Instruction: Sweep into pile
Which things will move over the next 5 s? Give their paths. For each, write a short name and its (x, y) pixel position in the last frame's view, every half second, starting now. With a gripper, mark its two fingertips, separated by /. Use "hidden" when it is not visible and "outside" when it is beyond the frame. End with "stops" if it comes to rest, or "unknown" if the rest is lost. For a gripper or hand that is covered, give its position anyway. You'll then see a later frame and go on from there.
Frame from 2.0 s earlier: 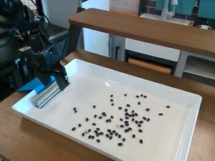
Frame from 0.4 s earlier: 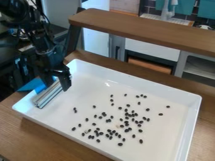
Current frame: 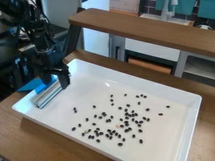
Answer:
silver aluminum bar: (51, 92) (51, 92) (55, 95) (60, 103) (67, 107) (81, 113) (97, 120) (118, 131) (139, 144) (123, 126) (91, 93)
black beans: (118, 121) (118, 121) (118, 121) (118, 121) (118, 121) (119, 122) (123, 123) (132, 128) (146, 136) stops
black robot gripper: (47, 84)/(64, 89) (47, 87)/(63, 93) (48, 92)/(58, 96) (54, 99)/(63, 103) (61, 102)/(71, 107) (76, 107)/(86, 113) (92, 114)/(103, 120) (113, 124)/(125, 130) (134, 137)/(146, 144) (117, 120)/(128, 126) (83, 89)/(92, 93)

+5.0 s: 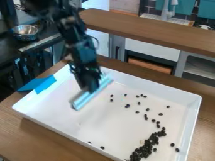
silver aluminum bar: (91, 93) (89, 88) (96, 94) (105, 97) (116, 101) (128, 105) (138, 108) (146, 111) (148, 116) (155, 124) (149, 122)
black beans: (147, 137) (147, 137) (147, 137) (147, 137) (148, 137) (149, 137) (150, 138) (151, 139) (150, 140) (152, 142) (154, 144)
black robot gripper: (83, 89)/(92, 93) (82, 85)/(91, 87) (90, 90)/(100, 92) (99, 94)/(109, 96) (110, 97)/(121, 99) (122, 100)/(133, 103) (131, 104)/(141, 108) (139, 107)/(148, 112) (141, 110)/(150, 116) (148, 118)/(158, 125) (142, 117)/(151, 123)

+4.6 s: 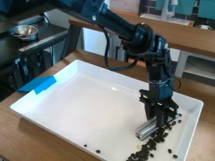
silver aluminum bar: (157, 126) (147, 121) (136, 116) (112, 109) (88, 110) (83, 123) (89, 128) (97, 132) (116, 143) (129, 149) (114, 140)
black beans: (153, 142) (154, 144) (155, 146) (155, 146) (155, 146) (155, 146) (156, 146) (156, 144) (157, 145) (159, 145) (159, 145)
black robot gripper: (150, 120)/(160, 127) (139, 116)/(149, 122) (129, 113)/(138, 117) (104, 106)/(113, 110) (81, 106)/(90, 110) (76, 118)/(86, 123) (82, 123)/(93, 128) (92, 127)/(103, 132) (112, 137)/(123, 142) (123, 142)/(135, 148) (108, 133)/(119, 138)

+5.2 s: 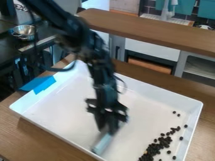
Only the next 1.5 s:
silver aluminum bar: (109, 136) (93, 123) (77, 110) (64, 99)
black robot gripper: (101, 130)/(113, 134) (85, 115)/(96, 120) (69, 101)/(80, 105) (55, 89)/(67, 93)

